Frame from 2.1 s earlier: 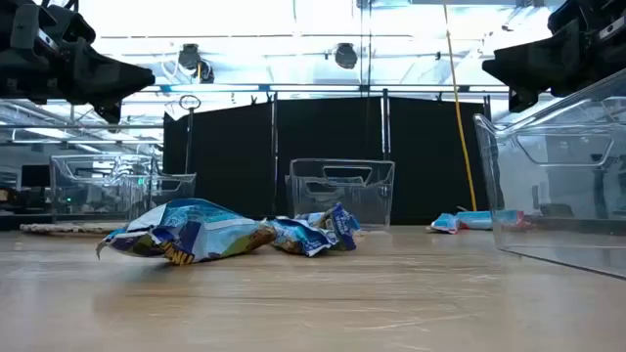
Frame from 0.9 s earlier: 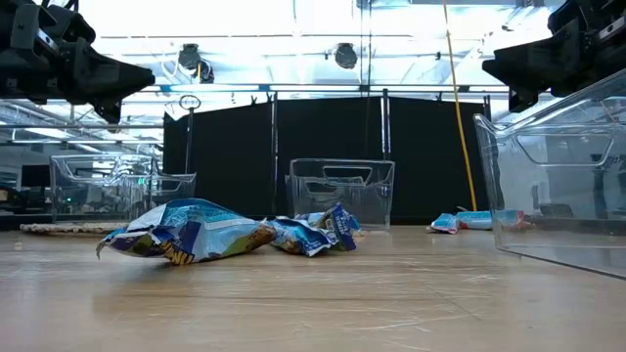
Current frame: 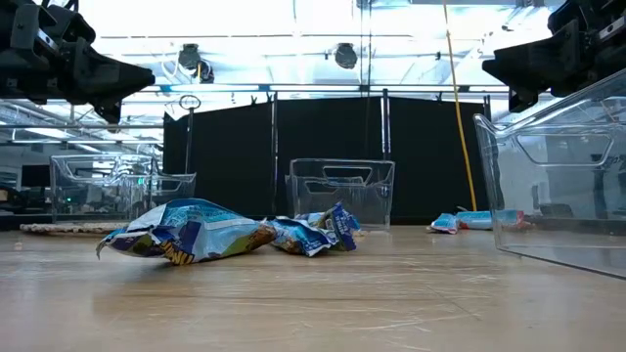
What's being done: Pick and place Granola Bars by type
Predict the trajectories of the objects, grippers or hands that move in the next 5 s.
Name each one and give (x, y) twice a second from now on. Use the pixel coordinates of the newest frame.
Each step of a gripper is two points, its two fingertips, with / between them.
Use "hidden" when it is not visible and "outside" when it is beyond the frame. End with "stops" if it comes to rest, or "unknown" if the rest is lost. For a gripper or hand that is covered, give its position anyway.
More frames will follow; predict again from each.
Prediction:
robot's right gripper: (495, 65)/(488, 72) (495, 65)/(488, 72) (495, 65)/(488, 72) (495, 65)/(488, 72) (495, 65)/(488, 72) (495, 64)/(488, 71) (493, 60)/(487, 69) (473, 73)/(478, 76) (479, 153)/(485, 152) (492, 190)/(505, 189) (502, 202)/(514, 200)

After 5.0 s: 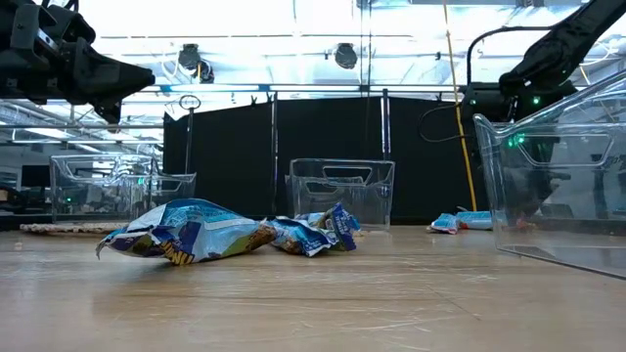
blue and red granola bar: (491, 220) (491, 220) (488, 218) (485, 215) (458, 180) (435, 138) (430, 131) (403, 118) (376, 105) (313, 123) (303, 174)
robot's right gripper: (502, 202)/(514, 200) (493, 199)/(502, 199) (495, 199)/(496, 199) (484, 194)/(485, 194) (464, 161)/(464, 162) (445, 116)/(445, 116) (441, 102)/(441, 102) (440, 101)/(440, 101) (390, 74)/(390, 74) (324, 85)/(325, 85) (312, 140)/(312, 140)

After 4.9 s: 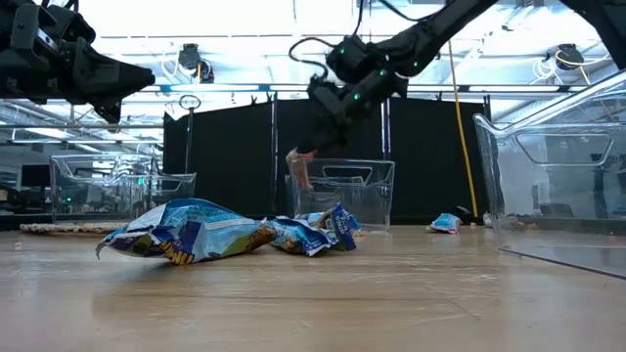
blue and red granola bar: (301, 170) (311, 188) (311, 188) (313, 201) (315, 214) stops
robot's right gripper: (313, 135)/(313, 135) (320, 155)/(320, 155) (320, 155)/(320, 155) (318, 154)/(321, 155) (318, 150)/(322, 153) (381, 104)/(385, 105) (470, 147)/(477, 144) (490, 173)/(499, 171) (492, 195)/(507, 190) (496, 202)/(511, 198) (504, 205)/(515, 201)

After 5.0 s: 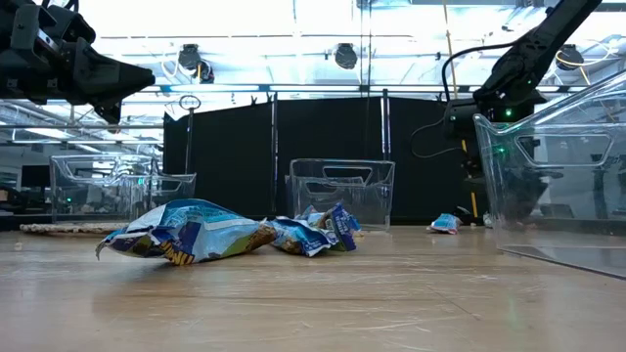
blue and red granola bar: (509, 222) (502, 221) (498, 220) (453, 194) (437, 170) (435, 169) (433, 168) (425, 161) (401, 141) (389, 108) (412, 63)
robot's right gripper: (504, 205)/(515, 201) (499, 202)/(499, 202) (496, 198)/(496, 198) (478, 162)/(478, 162) (466, 140)/(466, 140) (466, 138)/(466, 138) (466, 138)/(466, 138) (451, 129)/(451, 129) (424, 113)/(424, 113) (411, 86)/(411, 86) (415, 50)/(415, 50)

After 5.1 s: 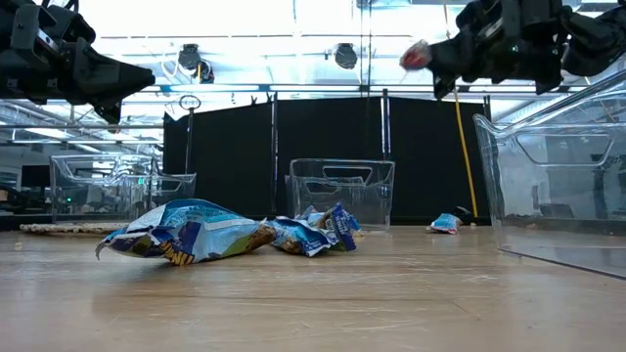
blue and red granola bar: (417, 57) (418, 55) (378, 49) (325, 88) (306, 144) (307, 170) (308, 174) (310, 178) (312, 186) (321, 203) (330, 217)
robot's right gripper: (417, 44)/(417, 44) (418, 38)/(418, 38) (387, 35)/(387, 35) (343, 59)/(343, 59) (328, 130)/(328, 130) (331, 139)/(331, 139) (333, 140)/(333, 140) (331, 140)/(333, 141) (330, 139)/(335, 142) (321, 134)/(327, 137) (340, 130)/(344, 133)

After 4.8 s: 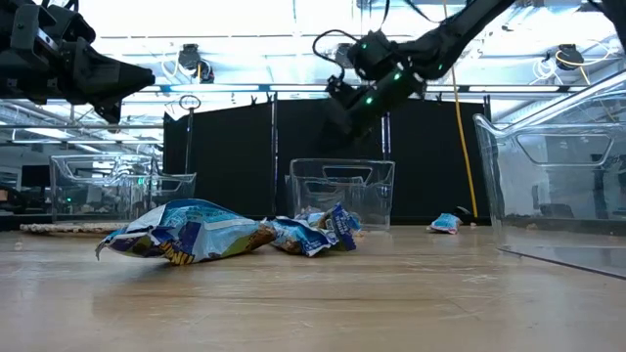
blue and red granola bar: (444, 224) (444, 224) (444, 224) (444, 224) (444, 225) (460, 224) (478, 223) (485, 224) (487, 225) stops
robot's right gripper: (325, 134)/(331, 136) (383, 134)/(386, 138) (427, 162)/(431, 162) (439, 177)/(450, 176) (435, 192)/(442, 193) (461, 203)/(461, 203) (482, 196)/(482, 195) (483, 189)/(483, 189) (480, 200)/(489, 197) (489, 210)/(506, 206) (497, 212)/(509, 209)

